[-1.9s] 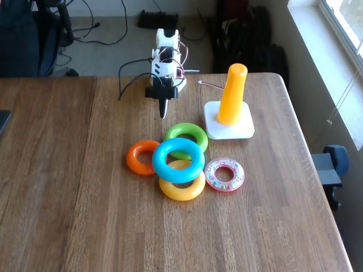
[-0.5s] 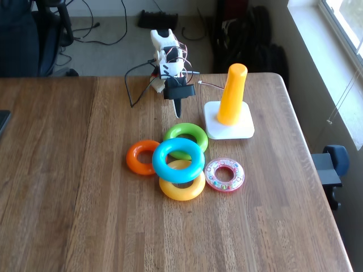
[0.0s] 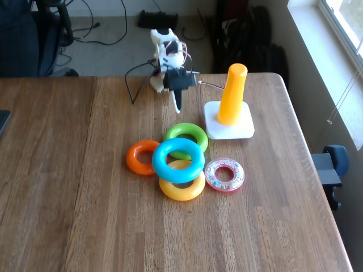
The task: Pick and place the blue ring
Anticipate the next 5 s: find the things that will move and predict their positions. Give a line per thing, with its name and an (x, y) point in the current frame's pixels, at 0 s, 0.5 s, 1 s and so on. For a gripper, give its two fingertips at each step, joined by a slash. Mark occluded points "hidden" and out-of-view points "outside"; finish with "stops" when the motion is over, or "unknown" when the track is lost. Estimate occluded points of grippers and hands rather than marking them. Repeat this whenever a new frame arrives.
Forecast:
blue ring: (178, 160) (178, 160) (178, 160) (183, 159) (186, 159) (193, 127) (223, 97) (244, 69) (243, 35) (244, 40) (238, 59)
robot gripper: (178, 113)/(179, 110) (182, 113)/(184, 112) (183, 134)/(187, 143) (183, 137)/(186, 149) (183, 139)/(186, 150) (188, 117)/(191, 121) (212, 95)/(218, 97) (226, 73)/(235, 71) (233, 52)/(239, 44) (228, 46)/(236, 43) (223, 61)/(230, 62)

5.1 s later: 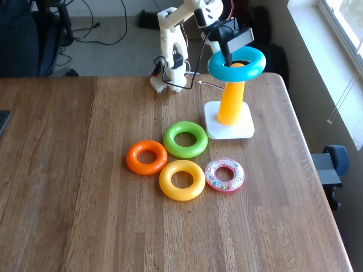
blue ring: (237, 64) (251, 56) (238, 68) (234, 68) (233, 79) (231, 99) (229, 114) stops
robot gripper: (222, 65)/(229, 66) (234, 57)/(242, 57) (222, 67)/(229, 69) (219, 68)/(226, 71) (217, 67)/(227, 71) (214, 66)/(229, 71) (209, 64)/(227, 69) (197, 54)/(208, 57) (184, 45)/(188, 45) (176, 33)/(177, 32) (184, 69)/(185, 69)

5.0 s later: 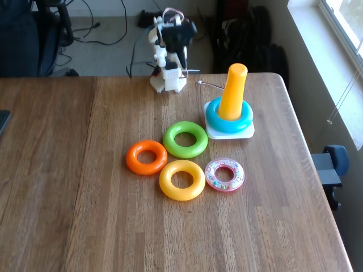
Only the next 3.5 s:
robot gripper: (184, 69)/(185, 69) (183, 114)/(184, 115) (182, 117)/(183, 117) (181, 117)/(182, 117) (177, 116)/(178, 117) (169, 116)/(168, 117) (161, 115)/(160, 117) (159, 115)/(158, 117)

